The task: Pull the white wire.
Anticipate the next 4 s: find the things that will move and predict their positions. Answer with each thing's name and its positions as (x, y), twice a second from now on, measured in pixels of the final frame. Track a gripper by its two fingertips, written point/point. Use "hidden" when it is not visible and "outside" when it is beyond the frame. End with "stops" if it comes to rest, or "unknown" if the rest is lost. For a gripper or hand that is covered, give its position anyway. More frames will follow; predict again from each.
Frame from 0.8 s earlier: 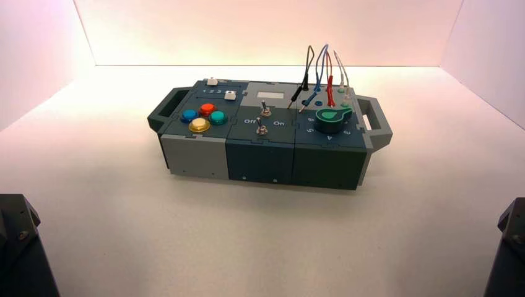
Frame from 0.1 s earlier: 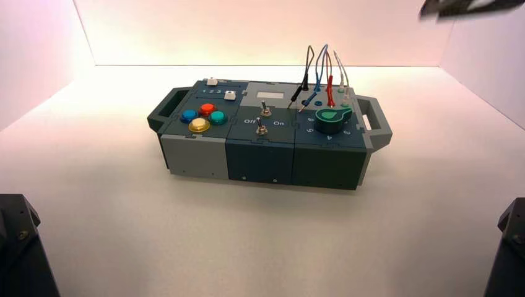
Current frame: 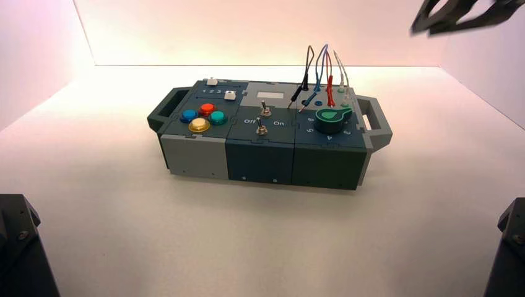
robot's right gripper: (404, 31)/(445, 37) (363, 56)/(421, 60) (344, 73)/(398, 75) (329, 94)/(375, 93) (328, 98)/(365, 97) (328, 98)/(358, 95) (329, 98)/(357, 96) (333, 98)/(356, 96) (347, 95)/(347, 95)

